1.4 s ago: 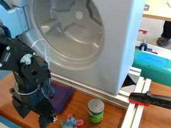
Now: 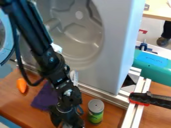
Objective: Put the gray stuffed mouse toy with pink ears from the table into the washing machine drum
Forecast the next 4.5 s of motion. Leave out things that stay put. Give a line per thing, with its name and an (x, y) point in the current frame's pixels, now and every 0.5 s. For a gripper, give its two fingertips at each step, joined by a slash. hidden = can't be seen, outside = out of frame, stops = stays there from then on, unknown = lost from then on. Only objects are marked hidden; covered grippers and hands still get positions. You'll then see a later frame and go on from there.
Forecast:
gray stuffed mouse with pink ears: (71, 123) (70, 123) (67, 98) (65, 66) hidden hidden hidden (70, 47) stops
black robot gripper: (56, 127)/(74, 127) outside (54, 98)/(60, 97) (56, 78)/(62, 79) (59, 64)/(64, 65) (62, 55)/(67, 56) (58, 50)/(66, 50) (44, 50)/(60, 51) (47, 64)/(66, 67) (78, 100)/(100, 105)

